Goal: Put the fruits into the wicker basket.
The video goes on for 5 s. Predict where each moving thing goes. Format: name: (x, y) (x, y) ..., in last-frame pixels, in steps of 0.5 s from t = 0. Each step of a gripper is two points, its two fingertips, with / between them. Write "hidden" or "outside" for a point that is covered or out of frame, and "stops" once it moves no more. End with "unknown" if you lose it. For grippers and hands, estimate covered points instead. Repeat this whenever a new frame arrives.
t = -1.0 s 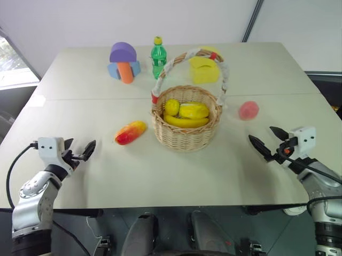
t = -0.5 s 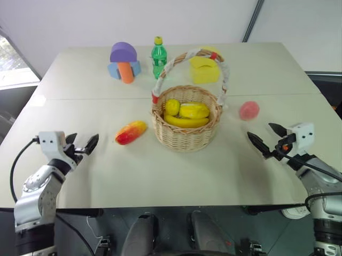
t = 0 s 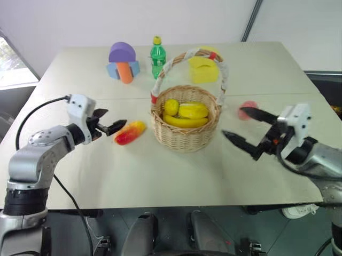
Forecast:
red-yellow mango: (130, 132) (136, 131) (152, 123) (173, 111) (186, 105) (177, 120) (177, 120) (179, 121) (180, 121) (182, 121) (186, 120)
pink peach: (248, 110) (248, 110) (248, 110) (248, 110) (248, 110) (248, 110) (248, 110) (256, 107) (228, 106) (185, 103) (188, 103)
wicker basket: (188, 111) (188, 111) (188, 111) (188, 111) (188, 111) (188, 111) (188, 111) (188, 111) (189, 111) (191, 112) (196, 110)
left gripper: (108, 110)/(127, 120) (130, 122)/(143, 136) (146, 117)/(160, 131) (165, 106)/(180, 121) (179, 98)/(194, 115) (174, 108)/(189, 129) (176, 111)/(190, 134) (176, 107)/(192, 130) (163, 108)/(178, 129) (157, 110)/(171, 130) (161, 109)/(176, 129)
right gripper: (222, 131)/(239, 108) (188, 140)/(203, 114) (195, 136)/(211, 109) (205, 130)/(221, 105) (215, 125)/(233, 102) (237, 105)/(260, 97) (239, 109)/(255, 105) (247, 108)/(263, 105) (223, 116)/(240, 103) (185, 123)/(203, 101) (208, 106)/(221, 95)

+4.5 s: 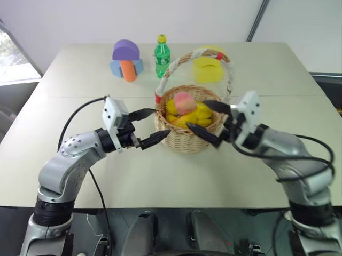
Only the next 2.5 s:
red-yellow mango: (182, 121) (186, 120) (191, 119) (264, 93) (268, 98) (267, 98)
pink peach: (185, 103) (188, 103) (191, 102) (271, 79) (273, 87) (271, 87)
wicker basket: (191, 112) (196, 110) (200, 108) (276, 87) (280, 92) (278, 92)
left gripper: (157, 110)/(171, 130) (161, 109)/(176, 129) (166, 108)/(181, 129) (170, 108)/(185, 128) (158, 111)/(173, 129) (125, 119)/(142, 131)
right gripper: (185, 123)/(203, 101) (208, 106)/(221, 95) (231, 90)/(239, 89) (308, 83)/(316, 81) (290, 93)/(311, 94) (231, 130)/(251, 115)

